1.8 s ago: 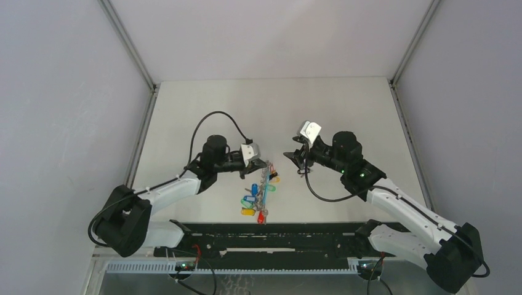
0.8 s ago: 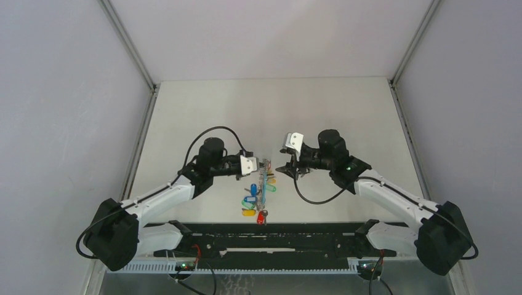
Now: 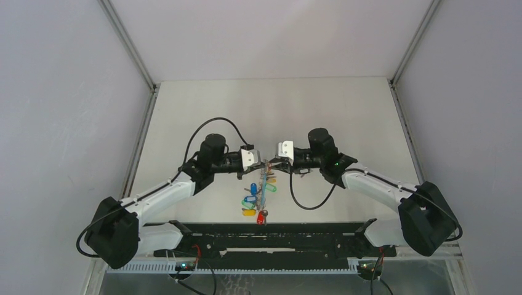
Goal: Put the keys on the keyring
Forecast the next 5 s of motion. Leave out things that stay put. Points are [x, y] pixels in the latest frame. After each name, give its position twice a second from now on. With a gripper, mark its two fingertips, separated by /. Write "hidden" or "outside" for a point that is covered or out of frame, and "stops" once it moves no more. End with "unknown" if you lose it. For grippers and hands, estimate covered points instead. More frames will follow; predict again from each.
robot's right gripper: [269, 167]/[269, 162] [267, 166]/[267, 163] [266, 165]/[266, 164] [268, 162]/[268, 161] [268, 161]/[268, 160] [267, 161]/[267, 160] [269, 161]/[270, 159] [293, 163]/[299, 158] [308, 167]/[313, 163] [309, 172]/[312, 167] [311, 173]/[314, 168]

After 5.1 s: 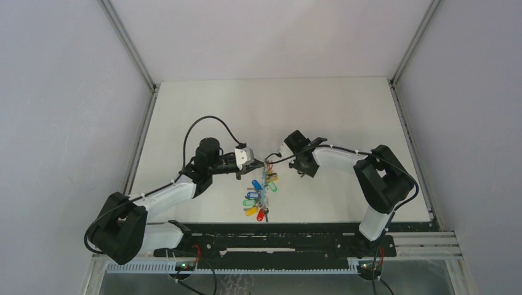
key with black tag: [304, 171] [302, 171] [299, 169] [296, 163] [281, 169] [273, 172] [270, 172] stops
robot's right gripper: [312, 173]/[313, 168] [311, 172]/[311, 171] [304, 166]/[304, 165] [294, 161]/[294, 160] [280, 166]/[280, 166] [275, 170]/[275, 170] [272, 167]/[272, 167] [273, 168]/[272, 168] [272, 168]/[272, 168] [270, 168]/[270, 168] [268, 168]/[268, 168]

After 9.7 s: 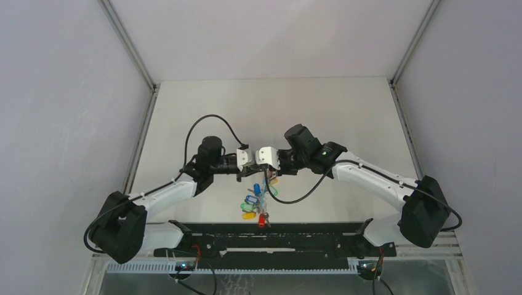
large keyring with coloured key tags: [263, 193] [263, 191] [263, 189] [263, 186] [263, 174] stops
key with black tag: [272, 173] [272, 171] [273, 170] [277, 171] [298, 186] [308, 188] [303, 175] stops
robot's left gripper: [267, 169]/[267, 169] [268, 167]/[268, 167] [267, 166]/[267, 166] [266, 161]/[266, 161] [263, 153]/[263, 153] stops
robot's right gripper: [272, 170]/[272, 169] [271, 168]/[271, 168] [270, 164]/[270, 164] [277, 163]/[277, 162] [302, 189]/[302, 189] [308, 179]/[308, 179] [301, 169]/[306, 167] [300, 171]/[304, 169] [296, 164]/[301, 163] [300, 168]/[304, 167] [301, 170]/[303, 169]

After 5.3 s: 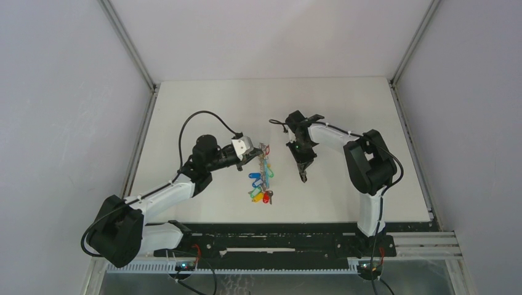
large keyring with coloured key tags: [263, 173] [263, 173] [263, 173] [264, 173] [265, 178] [266, 181] stops
key with black tag: [303, 175] [303, 175] [298, 159] [285, 153] [278, 154] [275, 157] [274, 162] stops
robot's left gripper: [263, 151]/[263, 151] [263, 151]/[263, 151] [263, 152]/[263, 152] [264, 153]/[264, 153] [266, 158]/[266, 158] [266, 164]/[266, 164] stops
robot's right gripper: [301, 170]/[303, 169] [303, 169]/[303, 169] [299, 155]/[300, 155] [286, 151]/[286, 151] [279, 153]/[279, 153] [272, 157]/[272, 157] [273, 164]/[273, 163] stops

